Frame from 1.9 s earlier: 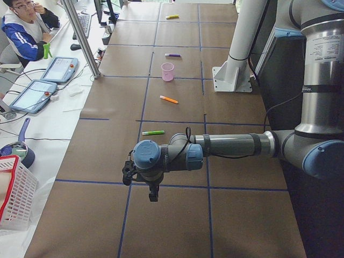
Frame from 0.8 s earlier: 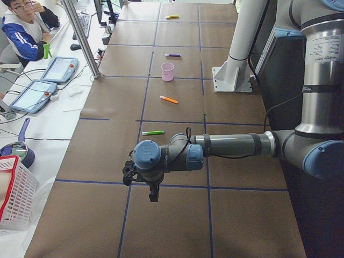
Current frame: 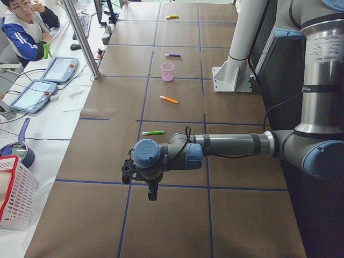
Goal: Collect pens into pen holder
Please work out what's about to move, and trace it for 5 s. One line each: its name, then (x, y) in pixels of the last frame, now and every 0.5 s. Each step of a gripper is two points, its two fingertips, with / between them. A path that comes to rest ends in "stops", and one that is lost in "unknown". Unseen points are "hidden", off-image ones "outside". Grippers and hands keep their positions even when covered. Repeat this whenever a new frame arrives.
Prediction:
robot's left gripper: (155, 195)/(157, 174) (148, 187)/(152, 167) (138, 168)/(143, 149) (135, 148)/(142, 133) (143, 135)/(146, 123) (145, 132)/(147, 121) (144, 136)/(145, 125) (145, 139)/(145, 127) (146, 139)/(146, 127) (148, 138)/(148, 129) (148, 138)/(148, 131)
robot's right gripper: (174, 1)/outside (173, 0)/outside outside outside stops

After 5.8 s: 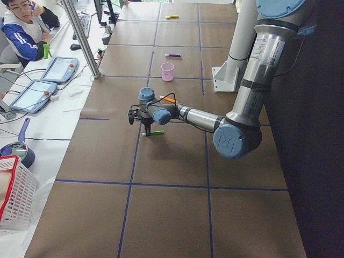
green highlighter pen: (153, 133) (151, 123) (149, 109) (148, 87) (150, 69) (156, 64) (162, 59) (162, 59) (162, 59) (163, 62) (164, 66)
robot's left gripper: (148, 136)/(148, 134) (149, 129)/(149, 127) (139, 113)/(139, 111) (136, 86)/(137, 83) (145, 62)/(147, 60) (154, 54)/(156, 52) (158, 51)/(160, 50) (157, 51)/(159, 50) (158, 54)/(160, 53) (160, 57)/(162, 56) (161, 58)/(165, 56)

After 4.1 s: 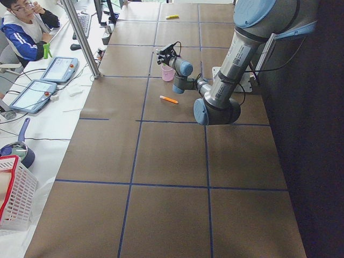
green highlighter pen: (162, 59) (163, 63) (164, 67) (165, 69) (167, 72) (167, 72) (167, 72) hidden hidden hidden hidden
robot's left gripper: (158, 54)/(160, 53) (161, 57)/(162, 56) (161, 59)/(165, 55) (159, 59)/(169, 52) (156, 52)/(166, 44) (152, 57)/(161, 49) (150, 66)/(158, 59) (149, 76)/(157, 68) (150, 81)/(158, 72) (150, 83)/(157, 75) (150, 83)/(157, 75)
robot's right gripper: (168, 3)/outside (168, 3)/(169, 0) (168, 3)/(169, 0) (168, 3)/(169, 0) (168, 3)/(169, 0) (168, 5)/(169, 1) (168, 9)/(167, 6) (168, 12)/(167, 8) (170, 14)/(168, 9) (171, 16)/(169, 12) (170, 17)/(168, 13)

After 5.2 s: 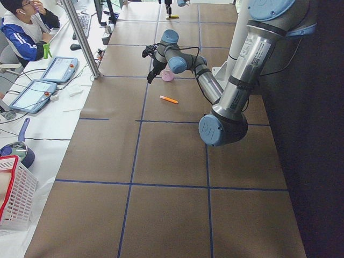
yellow highlighter pen: (173, 17) (173, 17) (173, 17) (171, 16) (167, 14) (163, 11) (156, 11) (149, 13) hidden hidden hidden
robot's left gripper: (150, 83)/(157, 75) (150, 83)/(157, 75) (150, 84)/(157, 76) (150, 84)/(157, 76) (150, 84)/(157, 76) (150, 84)/(158, 76) (150, 86)/(158, 78) (151, 88)/(158, 80) (151, 88)/(159, 80) (151, 89)/(158, 81) (151, 91)/(159, 83)
robot's right gripper: (170, 18)/(168, 14) (170, 18)/(168, 14) (170, 18)/(168, 15) (169, 18)/(169, 17) (168, 17)/(168, 17) (162, 13)/(161, 12) (152, 6)/(151, 5) (141, 4)/(140, 4) (145, 20)/(144, 20) (157, 40)/(156, 39) (159, 51)/(158, 50)

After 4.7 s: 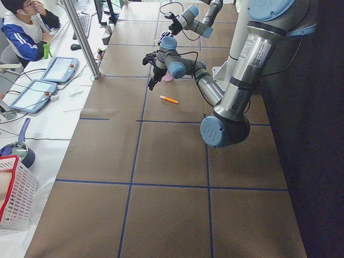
robot's left gripper: (151, 90)/(158, 82) (151, 92)/(159, 84) (151, 92)/(159, 84) (152, 92)/(159, 84) (155, 92)/(162, 84) (159, 91)/(165, 83) (161, 92)/(166, 84) (162, 97)/(166, 89) (162, 100)/(166, 92) stops
robot's right gripper: (158, 45)/(157, 44) (161, 54)/(160, 54) (163, 58)/(162, 57) (165, 58)/(162, 56) (165, 57)/(161, 54) (159, 52)/(157, 50) (157, 44)/(158, 40) stops

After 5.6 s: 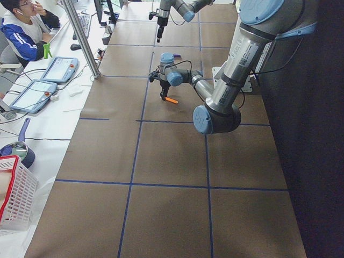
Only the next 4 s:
orange highlighter pen: (169, 99) (166, 87) (162, 74) (160, 65) (161, 63) (162, 60) (163, 60) (164, 61) (165, 63)
robot's left gripper: (164, 100)/(166, 97) (165, 97)/(166, 95) (159, 82)/(160, 81) (153, 57)/(155, 55) (152, 54)/(154, 52) (158, 55)/(159, 53) (159, 56)/(161, 54) (160, 58)/(161, 56) (162, 60)/(164, 59)

